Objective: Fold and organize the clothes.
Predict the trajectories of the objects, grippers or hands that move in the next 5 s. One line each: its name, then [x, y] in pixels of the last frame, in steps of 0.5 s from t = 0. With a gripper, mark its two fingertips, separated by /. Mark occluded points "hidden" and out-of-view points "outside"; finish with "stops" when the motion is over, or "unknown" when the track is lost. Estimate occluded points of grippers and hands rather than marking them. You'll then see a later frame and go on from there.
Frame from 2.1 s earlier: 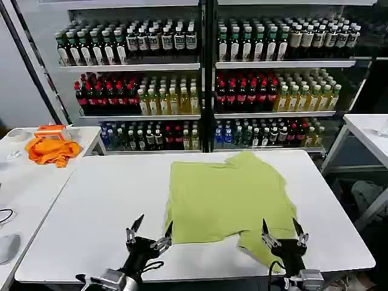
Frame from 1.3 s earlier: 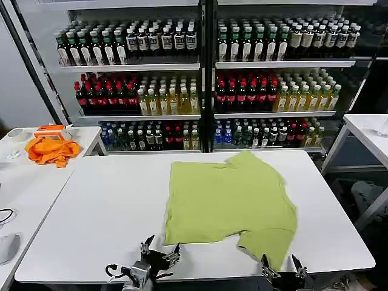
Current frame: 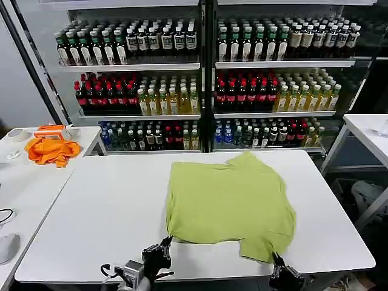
light green T-shirt: [231, 203] [231, 196] [228, 190] [227, 189] [228, 189] [229, 190] [229, 190] [229, 190] [227, 199] [221, 216] [217, 219]
robot's left gripper: [171, 236]/[171, 236] [168, 221]/[169, 222] [172, 207]/[173, 207] [175, 198]/[175, 198] [173, 193]/[176, 194] [163, 195]/[182, 201] [176, 209]/[177, 210] [175, 213]/[175, 213] [171, 219]/[172, 219] [146, 235]/[167, 241] [136, 221]/[158, 228]
robot's right gripper: [276, 242]/[276, 242] [282, 219]/[282, 219] [280, 199]/[280, 199] [275, 193]/[275, 193] [261, 195]/[274, 192] [265, 200]/[286, 197] [288, 216]/[288, 216] [288, 221]/[288, 221] [289, 231]/[289, 231] [281, 247]/[306, 245] [277, 212]/[300, 211]

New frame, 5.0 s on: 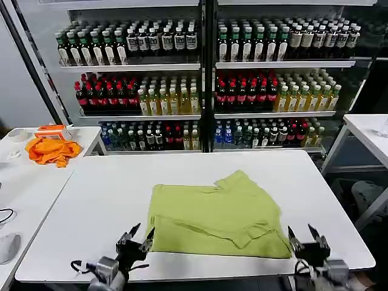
light green T-shirt: [217, 219] [216, 219] [215, 219] [214, 218] [212, 216] [210, 214] [210, 219] [210, 225] [211, 229] stops
robot's left gripper: [136, 223]/[158, 230] [143, 192]/[161, 196] [149, 184]/[166, 188] [161, 189]/[162, 189] [160, 186]/[161, 186] [156, 179]/[157, 179] [156, 194]/[157, 194] [152, 209]/[153, 210] [141, 210]/[160, 216] [149, 217]/[156, 219] [154, 225]/[154, 225]
robot's right gripper: [279, 215]/[303, 213] [249, 182]/[268, 181] [237, 173]/[254, 173] [241, 175]/[241, 175] [241, 173]/[241, 173] [247, 166]/[247, 166] [258, 181]/[258, 181] [264, 210]/[264, 210] [255, 218]/[276, 218] [261, 224]/[284, 224] [262, 227]/[285, 229]

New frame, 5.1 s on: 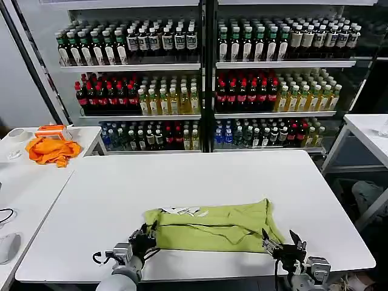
light green T-shirt: [213, 229] [196, 227] [163, 223] [176, 222] [183, 222] [185, 223] [185, 224] [186, 224] [186, 224] [185, 222] [155, 210]
robot's left gripper: [153, 225]/[154, 225] [137, 220]/[138, 220] [101, 204]/[101, 204] [151, 199]/[152, 199] [181, 204]/[196, 197] [181, 202]/[196, 197] [145, 213]/[163, 208] [152, 221]/[169, 216] [164, 216]/[167, 214] [165, 210]/[167, 208] [145, 198]/[146, 197]

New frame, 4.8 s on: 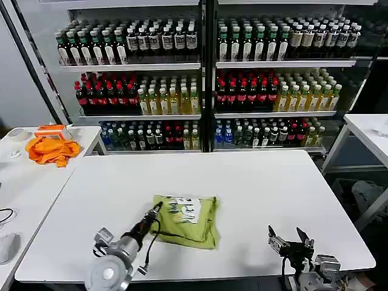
light green T-shirt: [184, 221] [112, 193] [118, 204] [137, 206] [156, 211] [159, 215] [159, 215] [160, 215] [166, 209] [181, 196] [192, 187]
robot's left gripper: [162, 206]/[163, 205] [103, 174]/[104, 174] [120, 188]/[122, 188] [160, 197]/[162, 198] [185, 202]/[206, 210] [183, 191]/[204, 195] [140, 191]/[161, 189] [126, 199]/[147, 195] [124, 202]/[145, 198] [129, 203]/[149, 199] [129, 203]/[150, 199]
robot's right gripper: [268, 224]/[292, 226] [265, 221]/[288, 222] [266, 222]/[289, 223] [271, 221]/[294, 223] [267, 218]/[290, 219] [241, 211]/[262, 212] [195, 205]/[213, 206] [188, 201]/[188, 201] [191, 196]/[191, 196] [207, 183]/[207, 183] [204, 169]/[218, 159]

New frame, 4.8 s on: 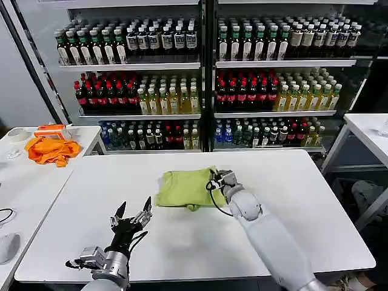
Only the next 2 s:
robot's right gripper: [206, 172]/[214, 168] [210, 164]/[225, 155] [234, 168]/[254, 164] [254, 199]/[277, 197] [258, 209]/[283, 208]

